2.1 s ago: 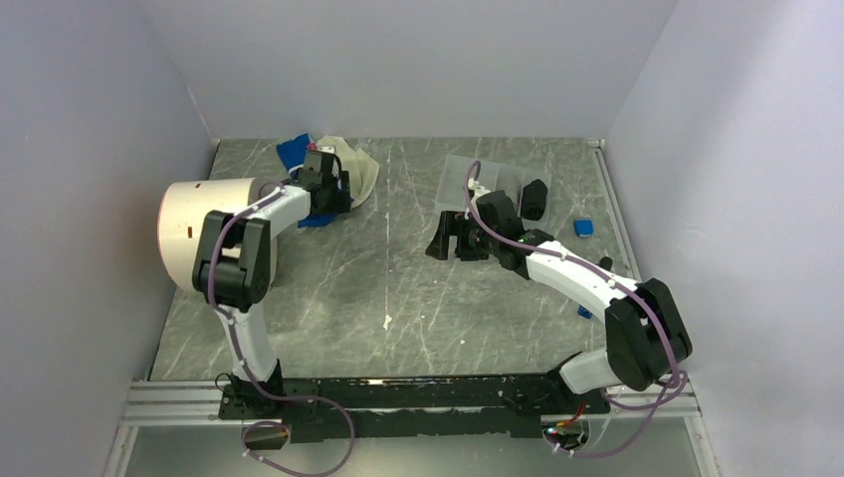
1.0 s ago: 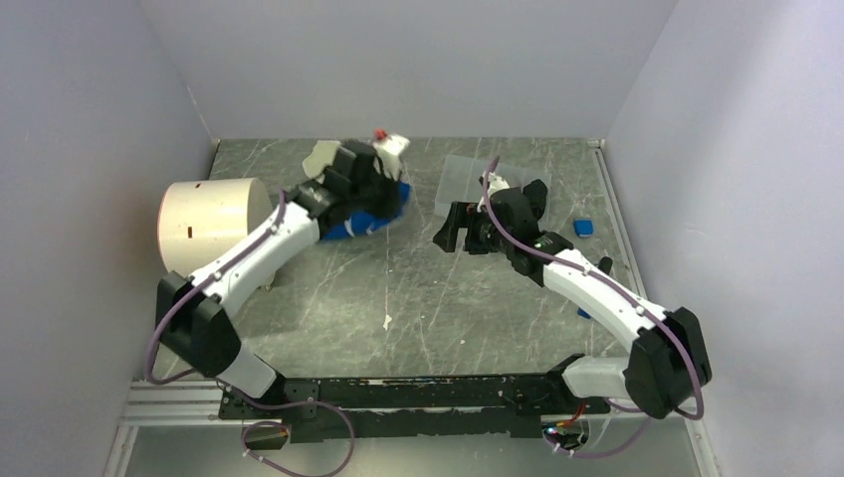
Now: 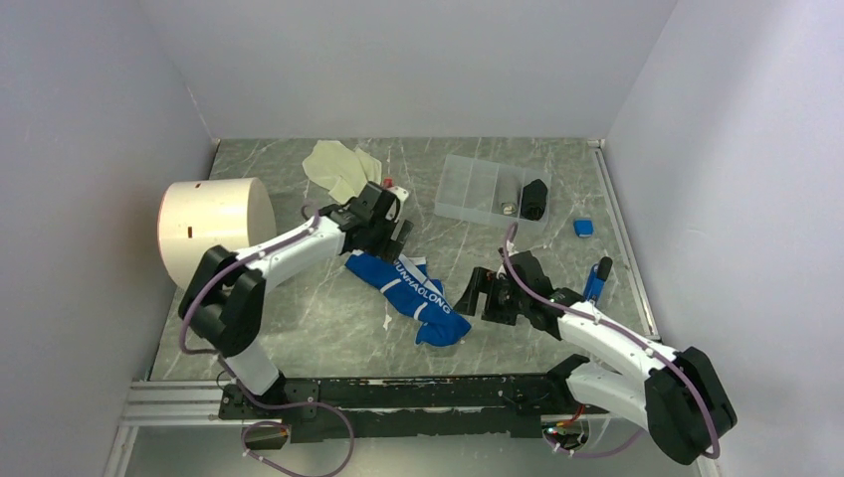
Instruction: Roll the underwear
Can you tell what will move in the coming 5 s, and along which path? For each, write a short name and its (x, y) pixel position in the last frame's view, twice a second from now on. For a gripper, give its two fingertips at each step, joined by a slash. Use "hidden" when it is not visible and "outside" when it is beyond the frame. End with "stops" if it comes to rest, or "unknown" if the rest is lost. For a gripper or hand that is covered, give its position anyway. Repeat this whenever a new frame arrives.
blue underwear with white trim: (410, 293) (410, 293) (410, 293) (410, 292) (410, 281) (409, 285) (407, 285) (408, 285) (415, 257) (402, 258) (398, 295)
robot's left gripper: (365, 241)/(395, 255) (368, 227)/(388, 247) (381, 243)/(390, 258) (387, 250)/(387, 250) (380, 226)/(380, 226) (372, 240)/(372, 240) (370, 242)/(370, 242) (368, 243)/(368, 243) (364, 222)/(364, 222) (333, 214)/(333, 214) (362, 261)/(362, 261)
robot's right gripper: (455, 308)/(482, 315) (455, 321)/(479, 331) (454, 324)/(475, 334) (462, 322)/(464, 323) (457, 296)/(474, 302) (454, 315)/(469, 325) (453, 314)/(465, 327) (454, 316)/(456, 318) (460, 256)/(460, 256) (481, 256)/(481, 256) (461, 274)/(461, 274)

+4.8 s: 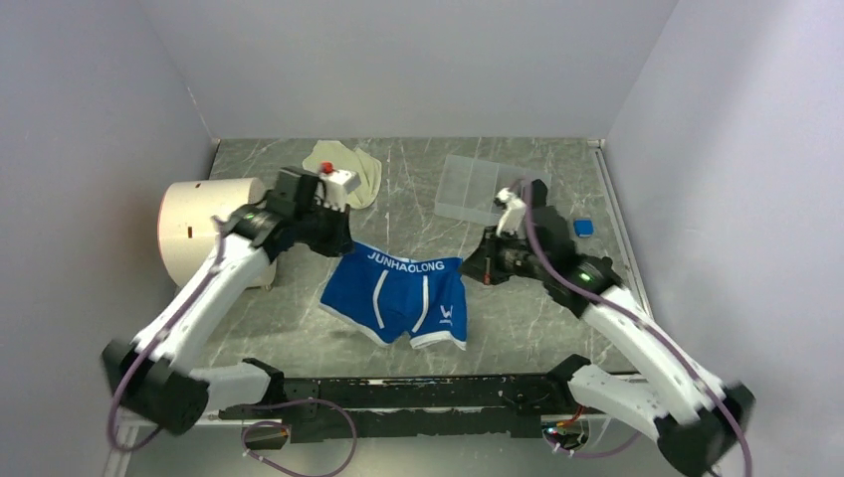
robot's left gripper: (354, 249)/(354, 249) (359, 246)/(362, 247) (325, 244)/(357, 248) (312, 296)/(345, 291) (311, 297)/(342, 291) (321, 306)/(342, 302) (330, 301)/(335, 300) (329, 303)/(331, 303) stops
robot's right gripper: (460, 268)/(460, 268) (468, 257)/(471, 257) (469, 258)/(490, 261) (476, 315)/(484, 318) (482, 312)/(498, 319) (436, 255)/(450, 257) (380, 252)/(393, 251) (350, 254)/(364, 253) (347, 252)/(361, 250) (342, 247)/(359, 242) (346, 259)/(361, 256)

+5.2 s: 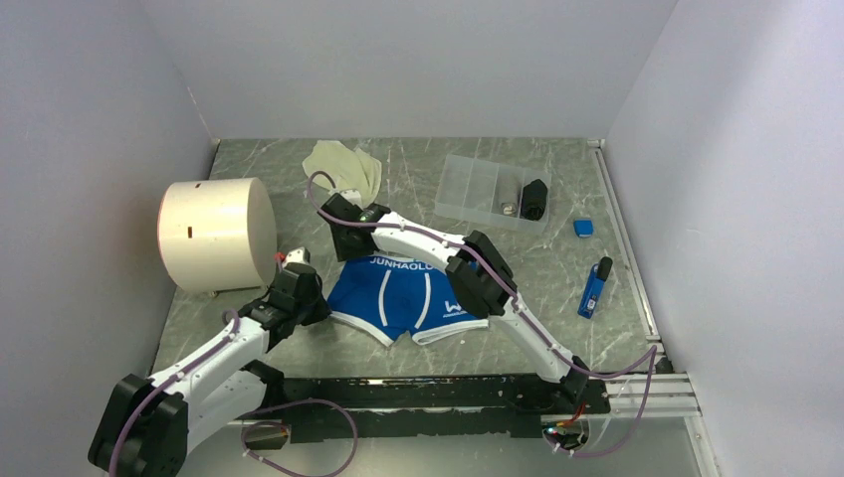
blue underwear with white trim: (407, 295) (405, 294) (403, 292) (413, 289) (431, 290) (437, 291) stops
robot's left gripper: (326, 308)/(328, 307) (326, 308)/(329, 307) (329, 298)/(329, 298) (360, 290)/(360, 290) (421, 303)/(421, 303) (461, 305)/(462, 305) (474, 309)/(476, 309) (459, 306)/(484, 313) (392, 328)/(421, 335) (392, 322)/(421, 323) (394, 326)/(420, 325)
robot's right gripper: (346, 258)/(358, 255) (348, 255)/(351, 254) (347, 251)/(347, 251) (375, 230)/(375, 230) (418, 238)/(418, 239) (449, 242)/(450, 242) (460, 246)/(462, 247) (467, 239)/(477, 241) (476, 293)/(490, 298) (477, 297)/(481, 299) (477, 302)/(477, 303)

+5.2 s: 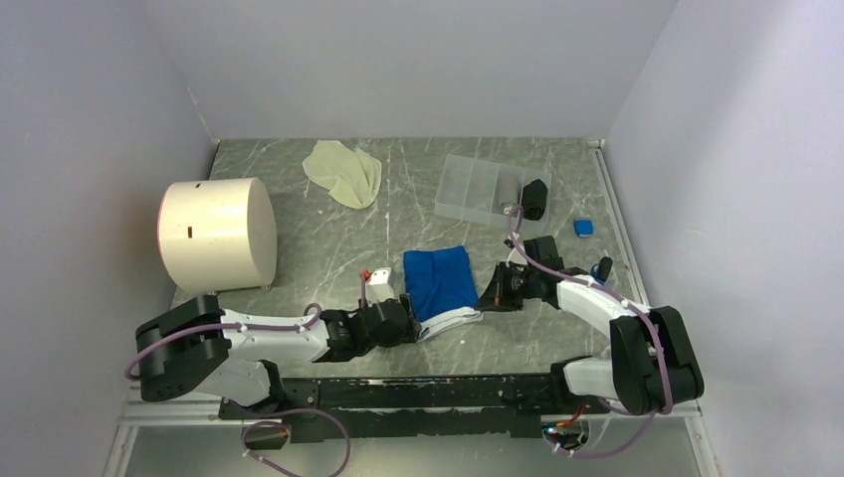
robot's left gripper: (395, 327)/(420, 325) (407, 325)/(412, 324) (410, 329)/(413, 329) (401, 335)/(423, 336) (394, 335)/(419, 335) (396, 328)/(424, 328) (390, 327)/(417, 322) (412, 329)/(415, 328) (397, 333)/(420, 331) (384, 269)/(408, 269) (409, 268)/(420, 270)
robot's right gripper: (476, 306)/(477, 306) (480, 315)/(480, 315) (483, 314)/(485, 315) (462, 262)/(465, 263) (415, 265)/(415, 265) (410, 265)/(411, 265) (410, 265)/(410, 265) (410, 265)/(410, 265) (411, 251)/(416, 251) (456, 274)/(458, 274) (463, 300)/(465, 300)

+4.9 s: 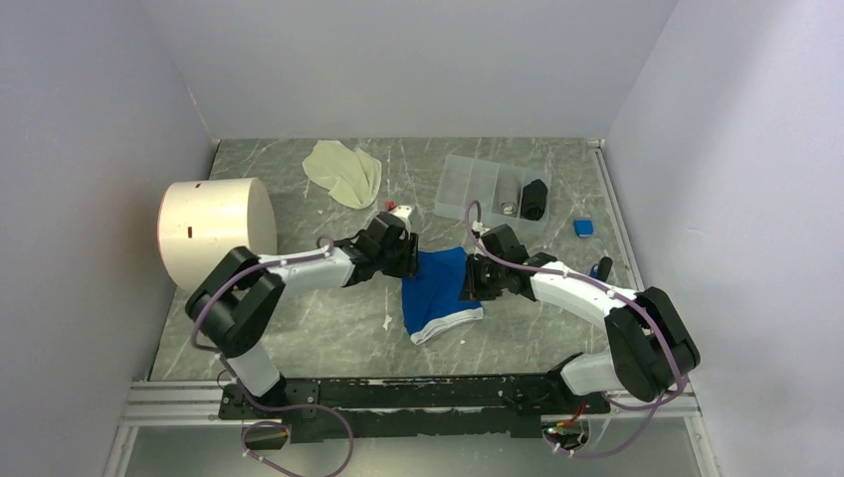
robot's left gripper: (407, 266)/(420, 269) (410, 262)/(419, 264) (407, 262)/(421, 265) (409, 257)/(426, 262) (429, 287)/(446, 296) (451, 297)/(469, 311) (472, 305)/(492, 323) (477, 303)/(493, 319) (476, 306)/(487, 317) (473, 306)/(485, 317) (475, 310)/(478, 313)
robot's right gripper: (460, 298)/(462, 298) (472, 309)/(473, 309) (470, 305)/(476, 306) (469, 265)/(482, 269) (459, 255)/(469, 259) stops

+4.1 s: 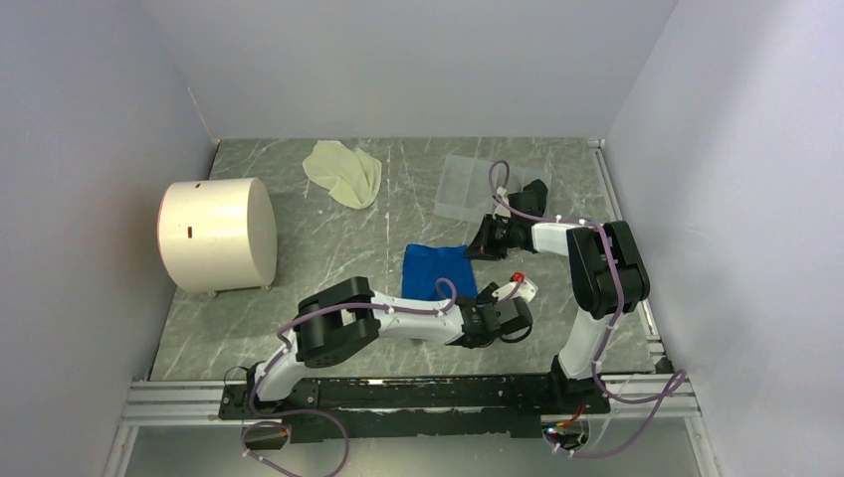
blue underwear with white trim: (439, 287) (439, 287) (439, 287) (438, 287) (436, 287) (428, 287) (420, 290) (416, 292) stops
robot's left gripper: (477, 307)/(487, 317) (472, 306)/(484, 316) (476, 311)/(477, 312) (470, 313)/(470, 313) (468, 307)/(469, 307) (444, 300)/(444, 300) (420, 306)/(420, 306) (406, 312)/(406, 312) stops
robot's right gripper: (465, 255)/(466, 256) (465, 256)/(467, 256) (466, 256)/(467, 256) (464, 254)/(465, 254) (456, 248)/(457, 249) (438, 240)/(439, 240) (418, 248)/(420, 248) (408, 254)/(409, 254) (416, 251)/(417, 252) (405, 243)/(418, 243) (420, 254)/(423, 254)

